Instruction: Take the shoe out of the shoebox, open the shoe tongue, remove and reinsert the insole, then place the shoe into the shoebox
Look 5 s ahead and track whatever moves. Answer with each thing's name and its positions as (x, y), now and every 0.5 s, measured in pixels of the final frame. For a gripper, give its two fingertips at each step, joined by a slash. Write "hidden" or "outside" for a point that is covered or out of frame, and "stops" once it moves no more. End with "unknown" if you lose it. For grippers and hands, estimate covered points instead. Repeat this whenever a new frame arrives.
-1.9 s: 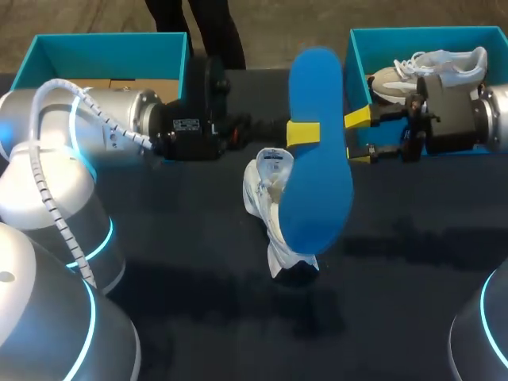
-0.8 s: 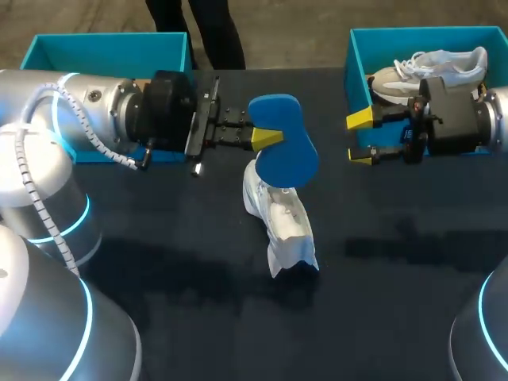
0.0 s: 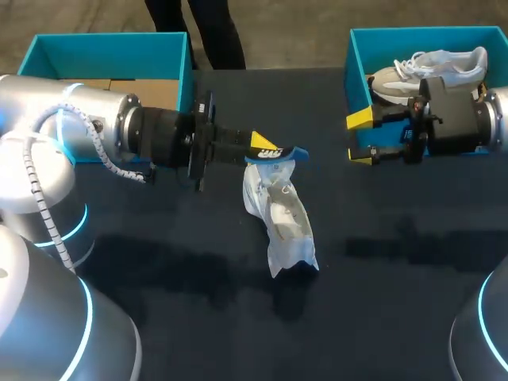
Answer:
black and blue insole: (278, 156) (280, 154) (284, 158) (294, 161) (305, 157) (311, 152) (314, 156) (313, 166) (306, 168) (302, 163) (301, 159)
robot's left gripper: (276, 150)/(276, 153) (279, 152)/(279, 155) (283, 155)/(282, 157) (297, 168)/(296, 169) (310, 165)/(309, 167) (315, 166)/(314, 167) (309, 155)/(295, 181) (296, 142)/(266, 175) (297, 132)/(255, 159) (309, 116)/(261, 135) (318, 113)/(266, 124)
robot's right gripper: (347, 126)/(349, 154) (347, 126)/(349, 154) (347, 126)/(348, 153) (327, 128)/(329, 156) (315, 133)/(316, 147) (313, 140)/(313, 142) (318, 149)/(318, 150) (315, 157)/(315, 158) (306, 159)/(307, 161) (301, 154)/(302, 155) (303, 147)/(303, 149)

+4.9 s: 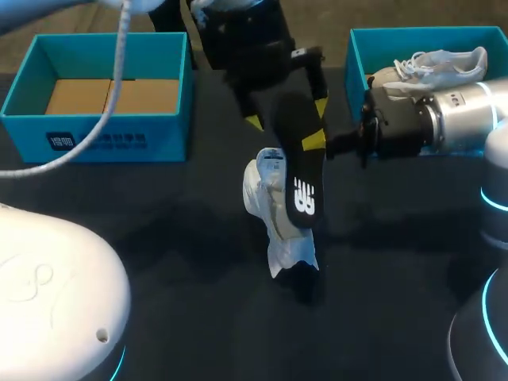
black and blue insole: (301, 159) (301, 161) (301, 162) (302, 164) (309, 161) (316, 158) (322, 157) (321, 163) (311, 169) (308, 173) (307, 175)
robot's left gripper: (317, 113)/(265, 126) (324, 118)/(270, 124) (326, 118)/(273, 121) (332, 118)/(279, 121) (339, 106)/(286, 117) (315, 97)/(270, 121) (290, 109)/(256, 140) (283, 119)/(264, 152) (293, 127)/(288, 159) (296, 131)/(298, 162) (304, 135)/(305, 156)
robot's right gripper: (303, 148)/(303, 150) (303, 152)/(303, 153) (304, 154)/(305, 155) (303, 154)/(304, 155) (305, 153)/(305, 154) (313, 150)/(314, 151) (326, 145)/(326, 146) (324, 150)/(324, 152) (312, 158)/(312, 159) (309, 162)/(309, 163) (306, 165)/(306, 166)

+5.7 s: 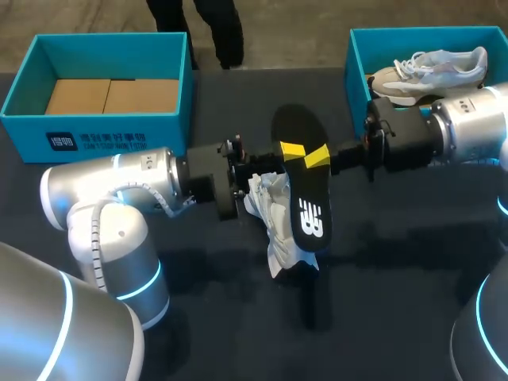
black and blue insole: (305, 176) (302, 184) (291, 194) (288, 198) (285, 202) (284, 203) (275, 197) (269, 194) (266, 192) (269, 193) (273, 194)
robot's left gripper: (304, 152)/(304, 155) (302, 159)/(302, 162) (292, 170)/(292, 173) (283, 178)/(283, 181) (283, 180)/(283, 183) (284, 182)/(284, 185) (277, 178)/(277, 181) (273, 183)/(273, 187) (269, 187)/(270, 190) (270, 192)/(270, 195) (275, 196)/(275, 199)
robot's right gripper: (306, 165)/(306, 167) (312, 159)/(317, 172) (329, 154)/(344, 158) (330, 156)/(344, 148) (330, 156)/(344, 148) (330, 157)/(344, 148) (340, 168)/(352, 143) (346, 171)/(352, 142) (348, 172)/(350, 137) (353, 200)/(351, 159) (347, 205)/(345, 166)

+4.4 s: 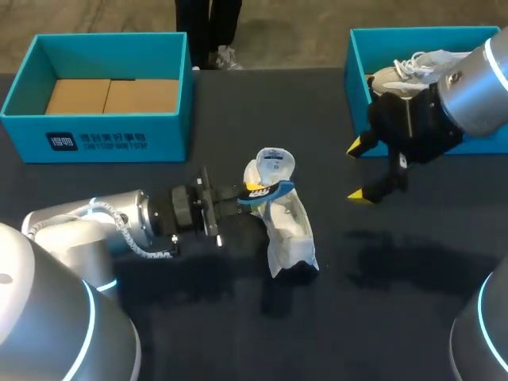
black and blue insole: (268, 193) (273, 194) (273, 192) (274, 204) (275, 216) (278, 225) (279, 229) stops
robot's left gripper: (269, 191)/(269, 194) (274, 196)/(274, 199) (276, 192)/(277, 195) (281, 204)/(281, 207) (280, 213)/(281, 216) (283, 216)/(284, 219) (284, 218)/(284, 221) (286, 215)/(286, 218) (287, 212)/(288, 215) (285, 221)/(285, 224) (281, 222)/(282, 225)
robot's right gripper: (353, 197)/(352, 157) (348, 206)/(345, 166) (347, 205)/(344, 165) (347, 205)/(344, 165) (349, 207)/(345, 167) (350, 212)/(344, 173) stops

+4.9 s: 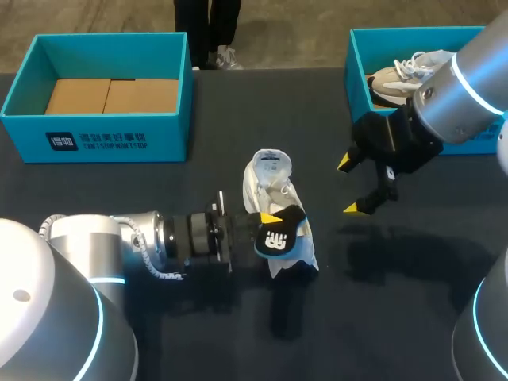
black and blue insole: (281, 230) (284, 227) (284, 228) (285, 230) (283, 230) (285, 229) (287, 227) (289, 226) (292, 226) (292, 230) (292, 234)
robot's left gripper: (282, 222)/(282, 225) (285, 221)/(286, 224) (288, 218)/(289, 221) (289, 224)/(289, 227) stops

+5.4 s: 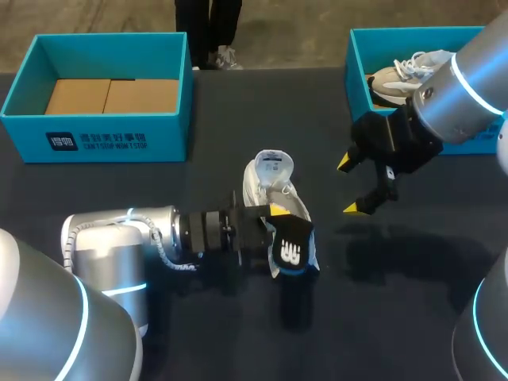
black and blue insole: (291, 238) (291, 229) (290, 225) (291, 229) (291, 223) (290, 218) stops
robot's left gripper: (290, 214)/(291, 229) (291, 223)/(291, 229) (289, 224)/(290, 227) (287, 217)/(288, 226) (287, 219)/(288, 226) (287, 222)/(287, 225) (284, 217)/(284, 222) (285, 220)/(285, 225) (283, 224)/(283, 225) (282, 218)/(282, 226) (285, 221)/(285, 226)

